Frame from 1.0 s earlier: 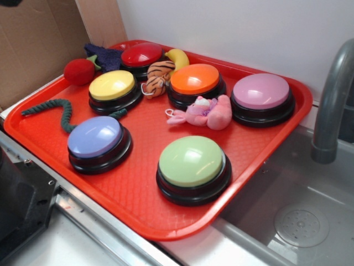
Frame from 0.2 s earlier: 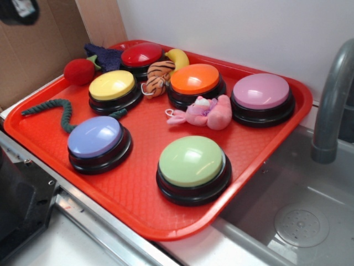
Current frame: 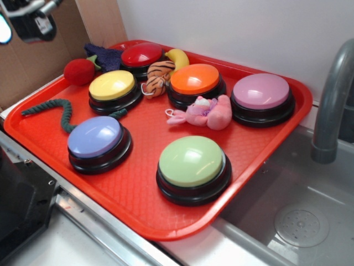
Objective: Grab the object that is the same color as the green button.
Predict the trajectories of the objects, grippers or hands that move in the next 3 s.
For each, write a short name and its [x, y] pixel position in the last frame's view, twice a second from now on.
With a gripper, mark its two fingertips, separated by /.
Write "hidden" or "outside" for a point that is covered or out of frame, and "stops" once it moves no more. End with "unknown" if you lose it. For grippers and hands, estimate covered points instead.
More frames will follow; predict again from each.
dark green rope: [67, 115] [67, 115] [67, 115] [67, 115] [67, 115] [65, 117] [66, 105]
robot's right gripper: [11, 39]/[45, 35] [28, 81]/[66, 76] [36, 106]/[72, 100] [43, 119]/[78, 114] [51, 124]/[81, 119] [60, 123]/[75, 120] [61, 114]/[72, 113]

